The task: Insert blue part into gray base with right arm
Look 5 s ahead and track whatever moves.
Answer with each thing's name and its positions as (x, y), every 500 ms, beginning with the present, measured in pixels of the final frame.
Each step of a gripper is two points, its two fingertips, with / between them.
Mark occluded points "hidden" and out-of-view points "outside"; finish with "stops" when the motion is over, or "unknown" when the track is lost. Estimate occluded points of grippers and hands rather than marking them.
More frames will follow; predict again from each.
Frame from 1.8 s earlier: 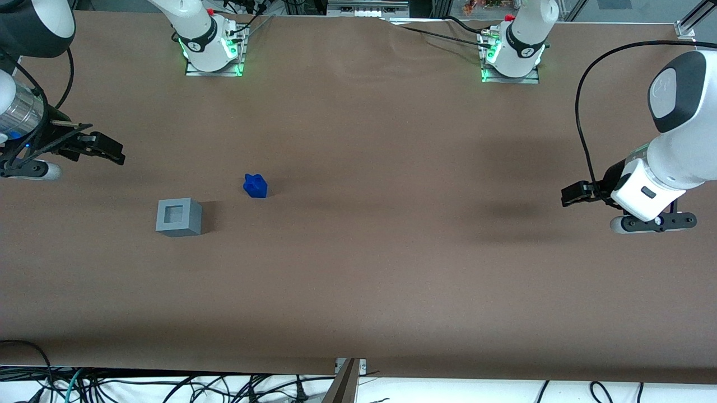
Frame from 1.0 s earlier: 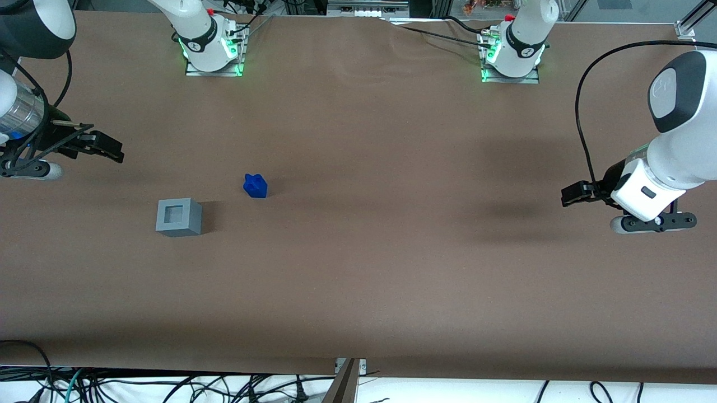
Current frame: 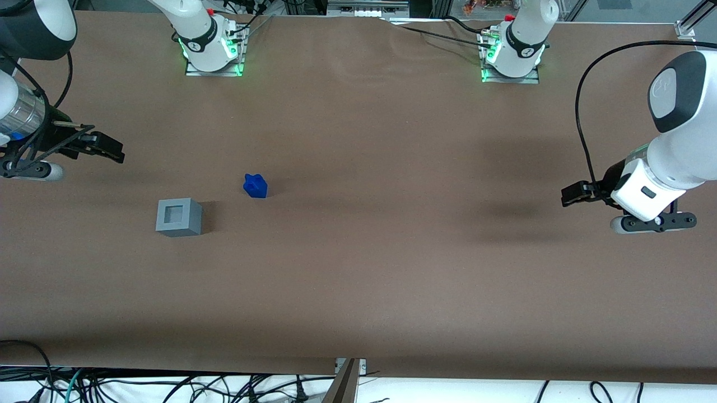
blue part: (255, 186) (255, 186) (255, 186) (255, 186) (255, 186) (255, 186) (255, 186) (255, 186) (255, 186) (255, 187) (212, 198)
gripper: (80, 156)/(121, 159) (80, 156)/(121, 160) (81, 156)/(122, 160) (83, 157)/(124, 160) (96, 163)/(137, 165) (165, 185)/(201, 189) (225, 192)/(254, 197) (234, 181)/(262, 186) (242, 183)/(269, 187) (249, 186)/(264, 188) (207, 194)/(224, 197)

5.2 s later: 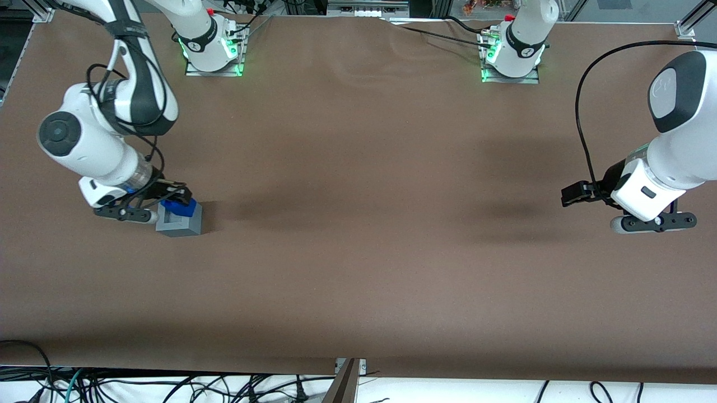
blue part: (179, 205) (172, 208) stops
gripper: (170, 201)/(188, 203) (160, 206)/(177, 207) (158, 208)/(175, 207) (157, 208)/(174, 207) (156, 211)/(173, 210) (156, 211)/(173, 210) (164, 213)/(180, 213) (162, 214)/(182, 213) (144, 211)/(176, 210) (85, 164)/(122, 161) (51, 153)/(92, 153)

